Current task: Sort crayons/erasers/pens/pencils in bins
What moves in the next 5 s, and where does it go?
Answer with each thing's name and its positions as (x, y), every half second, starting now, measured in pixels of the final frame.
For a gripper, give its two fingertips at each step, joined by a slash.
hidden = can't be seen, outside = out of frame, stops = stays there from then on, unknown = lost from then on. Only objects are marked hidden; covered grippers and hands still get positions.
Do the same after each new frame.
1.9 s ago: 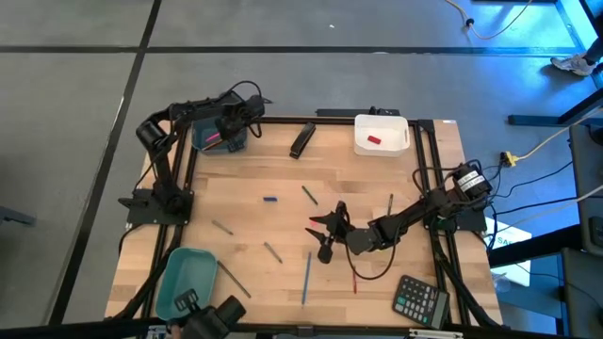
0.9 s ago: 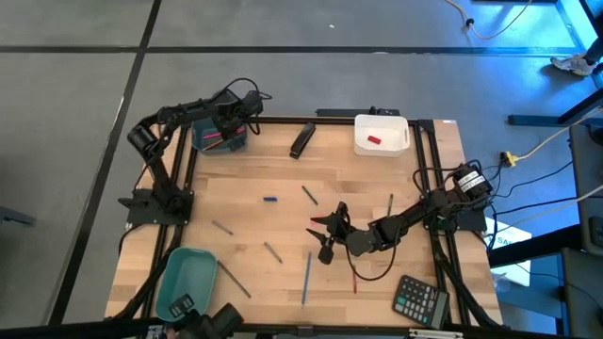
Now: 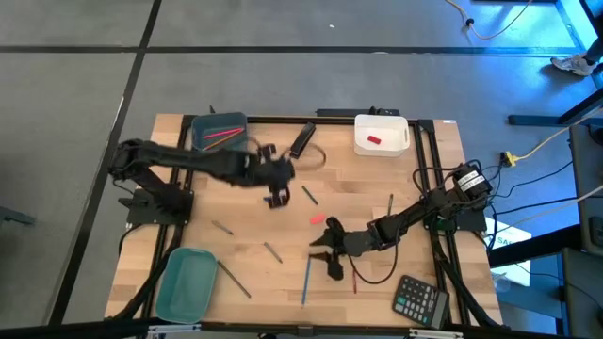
grey crayon with tan tip: (273, 252) (273, 252) (273, 252) hidden hidden hidden hidden (285, 249) hidden hidden (293, 258)
robot's left gripper: (287, 173)/(288, 179) (279, 222)/(281, 228) (275, 243)/(275, 249) (275, 226)/(277, 233) (274, 228)/(275, 234) (274, 230)/(275, 236) (267, 236)/(268, 242) (261, 238)/(262, 245) (273, 243)/(273, 257) (291, 250)/(288, 262) (287, 245)/(285, 257)
robot's right gripper: (309, 256)/(310, 246) (307, 271)/(306, 260) (287, 265)/(288, 254) (267, 255)/(272, 245) (273, 258)/(278, 248) (275, 254)/(277, 251) (277, 255)/(278, 252) (288, 253)/(290, 250) (294, 261)/(295, 258) (331, 268)/(333, 265) (325, 263)/(327, 261)

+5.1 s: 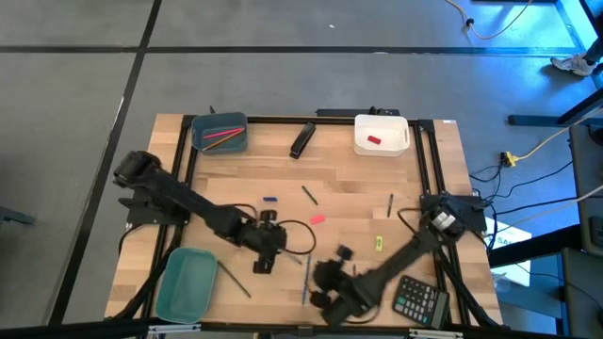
grey crayon with tan tip: (293, 258) hidden hidden hidden hidden hidden hidden hidden hidden (284, 264) (281, 270)
robot's left gripper: (282, 240)/(281, 252) (265, 227)/(267, 241) (264, 230)/(266, 244) (264, 230)/(266, 243) (264, 229)/(265, 243) (264, 229)/(265, 243) (263, 231)/(265, 245) (254, 236)/(256, 250) (261, 247)/(261, 261) (275, 256)/(275, 271) (278, 265)/(276, 280)
robot's right gripper: (313, 265)/(315, 262) (289, 260)/(290, 257) (296, 262)/(299, 255) (294, 258)/(298, 249) (294, 263)/(298, 253) (296, 263)/(298, 257) (297, 260)/(298, 257) (297, 254)/(297, 251) (295, 260)/(297, 257) (290, 269)/(291, 265) (287, 273)/(288, 270)

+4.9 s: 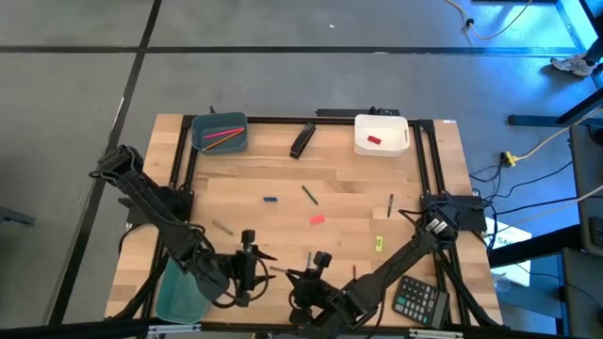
grey crayon with tan tip: (282, 270) (280, 271) hidden hidden hidden hidden hidden hidden hidden (184, 273) (184, 273)
robot's left gripper: (277, 261)/(276, 276) (279, 268)/(278, 278) (277, 270)/(277, 273) (269, 262)/(269, 263) (198, 255)/(197, 256) (184, 281)/(184, 282) (183, 274)/(184, 279) (192, 281)/(192, 287) (249, 261)/(249, 268) (282, 257)/(281, 264) (280, 255)/(279, 262)
robot's right gripper: (287, 273)/(288, 269) (285, 274)/(286, 271) (285, 274)/(287, 270) (286, 276)/(289, 267) (296, 268)/(305, 253) (298, 268)/(306, 254) (298, 268)/(306, 254) (316, 268)/(324, 253) (355, 285)/(365, 274) (364, 264)/(373, 254) (360, 251)/(369, 245)

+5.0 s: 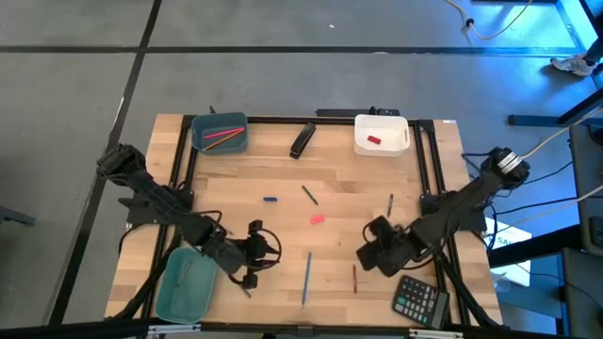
dark grey crayon: (390, 205) (390, 205) hidden hidden hidden hidden hidden (307, 250) stops
robot's left gripper: (280, 255)/(279, 262) (286, 240)/(286, 247) (283, 243)/(283, 250) (284, 240)/(284, 247) (284, 239)/(285, 246) (284, 235)/(285, 242) (290, 230)/(291, 240) (300, 234)/(299, 248) (305, 245)/(303, 259) (306, 248)/(304, 255) (305, 251)/(305, 252)
robot's right gripper: (360, 251)/(369, 245) (376, 244)/(386, 237) (392, 209)/(402, 205) (387, 208)/(397, 205) (389, 208)/(391, 208) (369, 208)/(371, 207) (328, 231)/(329, 228) (312, 251)/(312, 248) (303, 255)/(303, 252) stops

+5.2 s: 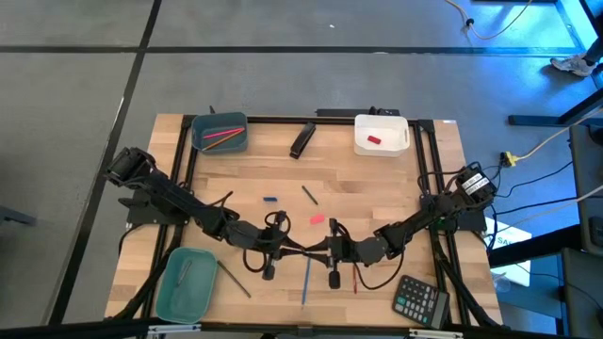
robot's left gripper: (305, 251)/(305, 252) (298, 246)/(298, 247) (255, 250)/(255, 250) (209, 283)/(209, 283) (185, 274)/(185, 274) (181, 272)/(181, 273) (179, 266)/(182, 269) (180, 265)/(184, 269) (208, 260)/(210, 266) (210, 257)/(211, 263) (215, 244)/(217, 249)
robot's right gripper: (303, 255)/(303, 252) (306, 255)/(309, 241) (315, 255)/(319, 242) (318, 258)/(323, 245) (318, 260)/(322, 247) (318, 259)/(322, 247) (318, 259)/(322, 247) (311, 253)/(316, 239) (268, 248)/(272, 233) (230, 241)/(233, 227) (227, 233)/(230, 220)

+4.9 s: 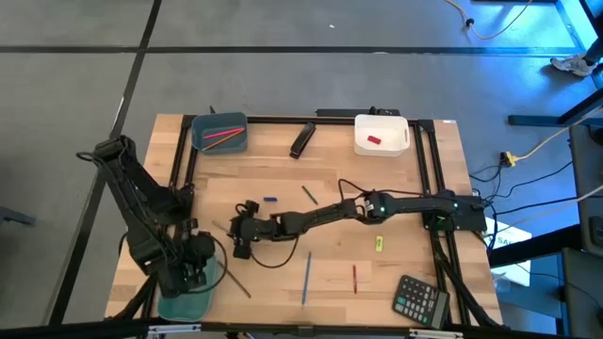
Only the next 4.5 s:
grey-brown crayon: (222, 227) hidden hidden hidden hidden (256, 225) (268, 229) (266, 236) (268, 242) (268, 244)
robot's left gripper: (212, 249)/(213, 255) (221, 235)/(222, 240) (217, 230)/(218, 236) (203, 235)/(205, 240) (199, 241)/(202, 246) (209, 244)/(211, 249) (228, 234)/(231, 243) (237, 234)/(240, 245) (259, 236)/(260, 248) (272, 240)/(272, 252)
robot's right gripper: (227, 233)/(230, 220) (229, 232)/(230, 224) (231, 230)/(232, 227) (236, 224)/(236, 222) (239, 222)/(239, 219) (258, 222)/(258, 218) (269, 227)/(269, 224) (266, 233)/(266, 230) (267, 242)/(267, 239) (267, 243)/(267, 240)

